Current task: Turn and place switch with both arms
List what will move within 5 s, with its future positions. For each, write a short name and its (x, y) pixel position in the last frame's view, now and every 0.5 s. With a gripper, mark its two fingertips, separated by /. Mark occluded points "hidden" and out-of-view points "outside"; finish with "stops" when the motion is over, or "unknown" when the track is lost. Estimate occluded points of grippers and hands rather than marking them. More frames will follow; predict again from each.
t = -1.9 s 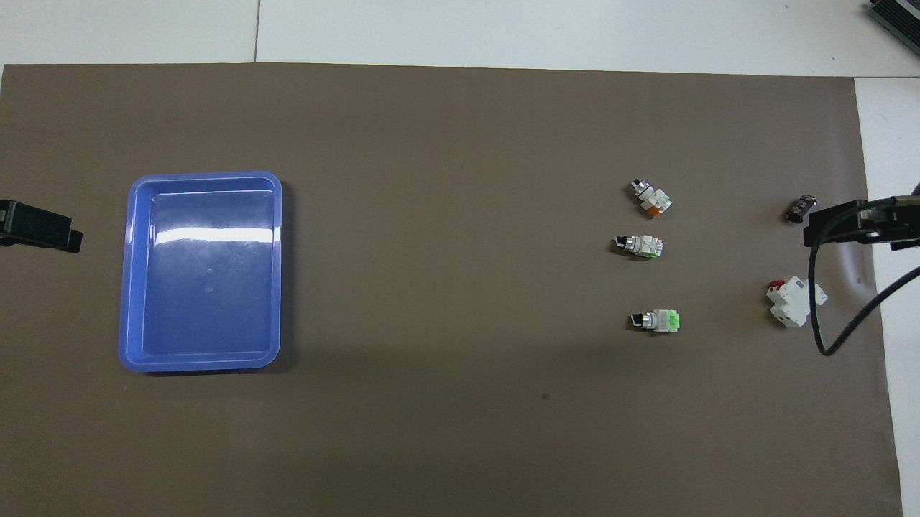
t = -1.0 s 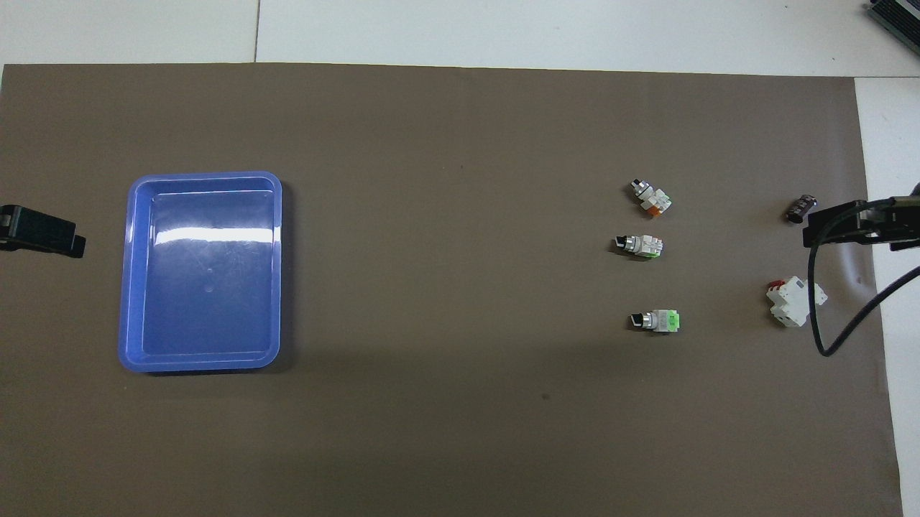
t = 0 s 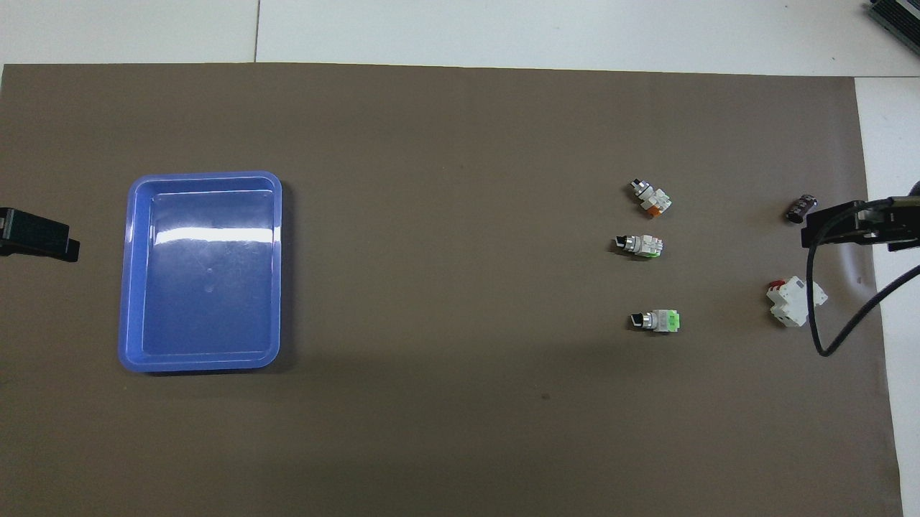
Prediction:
grey and green rotary switch: (655, 320) (655, 320) (655, 320) (655, 320) (655, 320) (655, 320) (655, 320) (655, 319) (651, 312) (604, 306) (516, 294)
robot's right gripper: (896, 240)/(814, 237) (896, 240)/(814, 237) (869, 244)/(789, 244) (831, 241)/(757, 242) (734, 253)/(679, 275) (703, 277)/(676, 323) (684, 287)/(674, 337) (671, 294)/(663, 338) (658, 307)/(655, 328) (612, 299)/(610, 322) (497, 282)/(493, 306)

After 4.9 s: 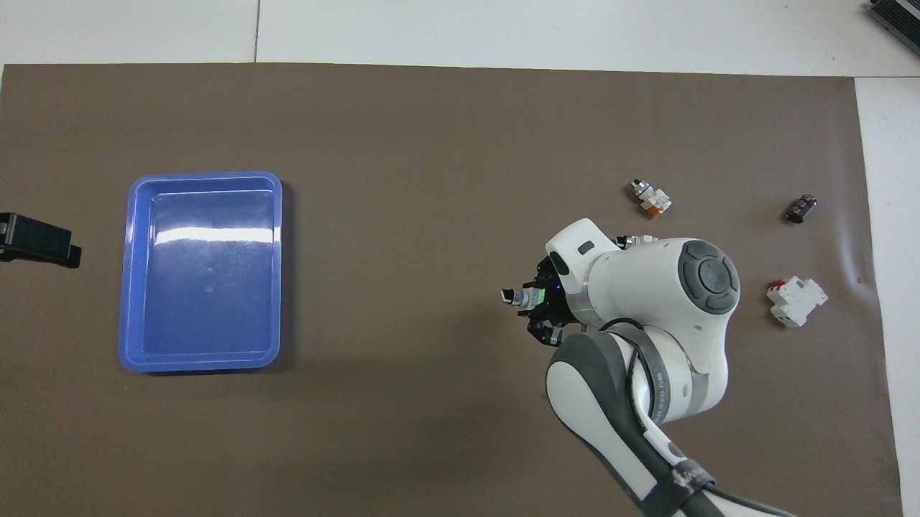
grey and green rotary switch: (526, 297) (429, 262) (376, 268) (352, 276) (341, 281) (338, 281) (337, 279) (335, 278) (339, 273) (349, 257) (354, 247)
robot's left gripper: (70, 259)/outside (95, 285)/(13, 286) (212, 251)/(153, 270) (281, 238)/(242, 262) (311, 251)/(286, 268) (312, 262)/(302, 269) (316, 270)/(307, 277) (312, 271)/(307, 276) (314, 265)/(311, 272) (324, 248)/(324, 256) (325, 235)/(328, 242)
robot's right gripper: (507, 285)/(502, 309) (432, 252)/(425, 279) (361, 258)/(352, 289) (350, 258)/(341, 289) (343, 264)/(334, 295) (342, 265)/(332, 296) (341, 262)/(332, 293) (339, 262)/(329, 293) (346, 255)/(334, 286) (355, 240)/(343, 270) (356, 230)/(343, 260)

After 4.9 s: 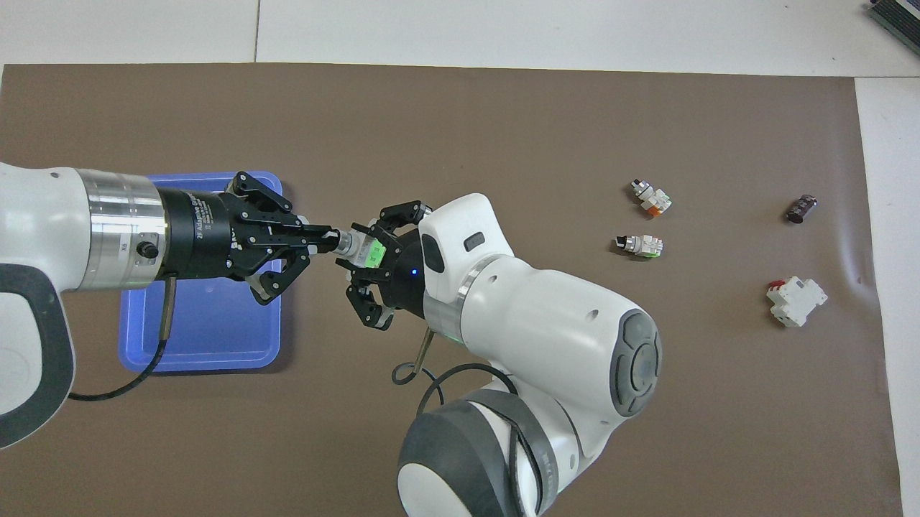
grey and green rotary switch: (355, 247) (352, 248) (349, 247) (331, 239) (272, 258) (229, 303) (215, 317) (231, 301) (254, 274) stops
robot's left gripper: (326, 235)/(328, 243) (322, 236)/(325, 242) (324, 235)/(327, 242) (307, 218)/(311, 225) (266, 238)/(268, 245) (218, 293)/(218, 300) (199, 313)/(197, 319) (213, 298)/(209, 304) (217, 286)/(201, 301) (186, 253)/(142, 257) (134, 216)/(62, 204)
robot's right gripper: (357, 229)/(344, 260) (354, 230)/(341, 260) (354, 226)/(328, 279) (363, 216)/(328, 288) (460, 169)/(419, 238) (570, 136)/(528, 196) (656, 143)/(606, 192) (732, 151)/(671, 184) (863, 164)/(788, 180) (894, 214)/(814, 211) (889, 244)/(809, 240)

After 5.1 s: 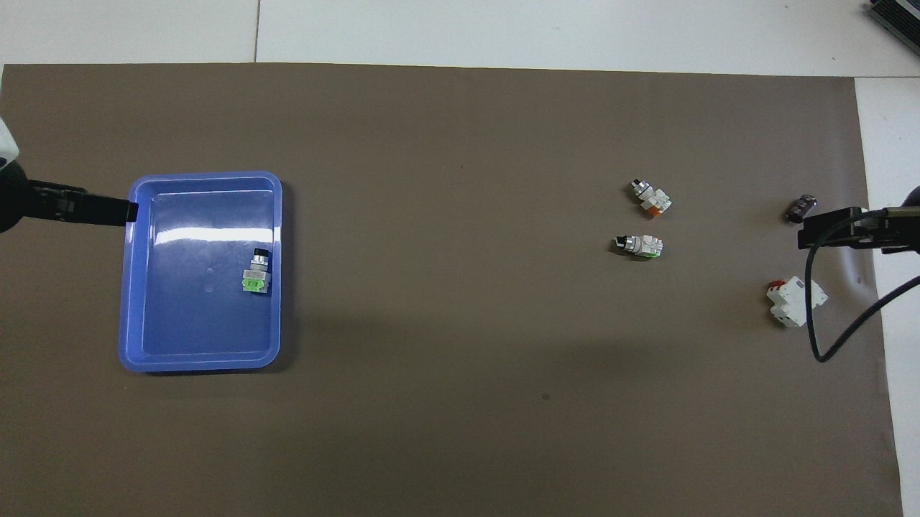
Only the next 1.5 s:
robot's left gripper: (127, 207)/(53, 192) (96, 204)/(20, 190) (66, 242)/outside (59, 254)/outside

